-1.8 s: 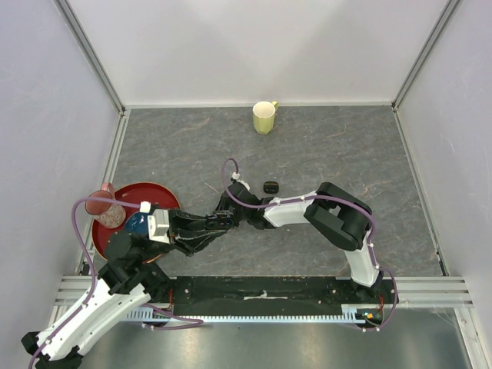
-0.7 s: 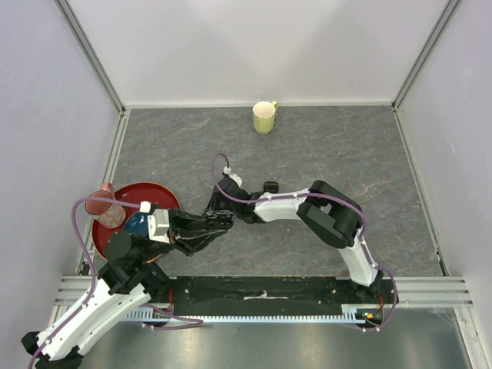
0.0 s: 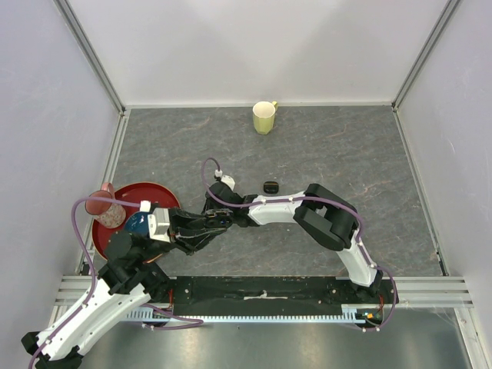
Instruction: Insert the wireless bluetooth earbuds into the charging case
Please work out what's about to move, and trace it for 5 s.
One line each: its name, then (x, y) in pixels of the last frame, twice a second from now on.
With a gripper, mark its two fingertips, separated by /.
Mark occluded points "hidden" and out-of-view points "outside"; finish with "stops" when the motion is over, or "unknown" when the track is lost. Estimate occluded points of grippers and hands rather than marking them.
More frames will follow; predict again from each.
black oval charging case: (219, 218) (219, 218) (219, 218) (219, 218) (220, 217) (220, 217) (224, 216) (228, 216) (234, 216) (239, 218) (242, 220)
small black earbud: hidden hidden hidden hidden hidden hidden hidden (263, 180) (267, 203) (265, 213) (262, 216)
robot's left gripper: (224, 219)/(226, 227) (224, 220)/(226, 227) (224, 218)/(226, 226) (224, 218)/(226, 225) (224, 218)/(226, 225) (224, 218)/(226, 225) (226, 218)/(228, 225) (232, 217)/(234, 224) (238, 219)/(240, 226) (242, 220)/(243, 227) (245, 222)/(245, 229)
robot's right gripper: (203, 217)/(206, 217) (202, 217)/(207, 217) (204, 217)/(208, 218) (206, 218)/(209, 219) (207, 219)/(207, 219) (213, 219)/(213, 219) (253, 190)/(253, 190) (266, 179)/(266, 179) (273, 202)/(273, 202) (270, 211)/(270, 211) (268, 214)/(268, 214)

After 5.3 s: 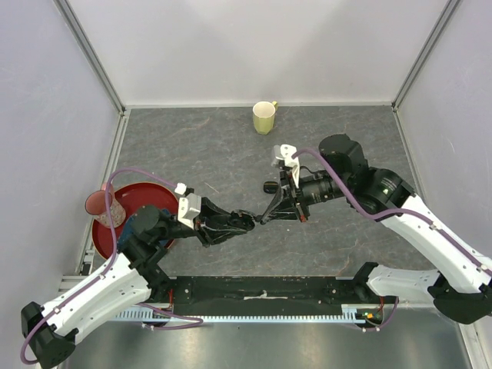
black oval charging case: (243, 221) (242, 221) (242, 221) (241, 220) (242, 222) (240, 221) (241, 218) (247, 207) (261, 207) (274, 209) (274, 211)
small black earbud: (258, 219) (250, 223) (248, 224) (247, 224) hidden hidden hidden hidden hidden hidden hidden
robot's left gripper: (246, 222)/(247, 229) (247, 224)/(247, 231) (247, 224)/(247, 232) (247, 223)/(247, 230) (246, 221)/(246, 229) (244, 220)/(245, 228) (245, 216)/(246, 223) (249, 206)/(252, 210) (267, 211)/(271, 211) (277, 211)/(281, 210) (274, 213)/(283, 210)
robot's right gripper: (263, 217)/(263, 217) (252, 222)/(252, 222) (250, 223)/(250, 223) (250, 224)/(250, 221) (254, 216)/(256, 202) (253, 190)/(262, 175) (236, 207)/(240, 200) (276, 175)/(293, 174) (298, 177)/(315, 181) (297, 183)/(314, 186) (296, 183)/(313, 187)

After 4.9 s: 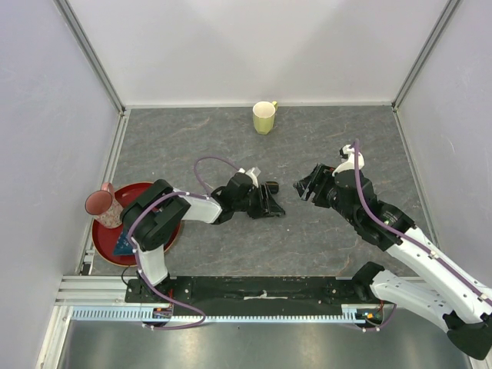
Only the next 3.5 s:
robot's left gripper: (274, 214)/(283, 211) (261, 214)/(275, 210) (234, 195)/(254, 197) (209, 199)/(233, 202) (195, 189)/(219, 192) (204, 187)/(227, 193) (180, 176)/(200, 172) (185, 180)/(209, 180)
robot's right gripper: (296, 183)/(313, 187) (296, 184)/(313, 188) (304, 178)/(328, 186) (336, 176)/(357, 189) (338, 179)/(361, 190) (336, 177)/(357, 188) (345, 179)/(367, 191) (350, 178)/(374, 189)

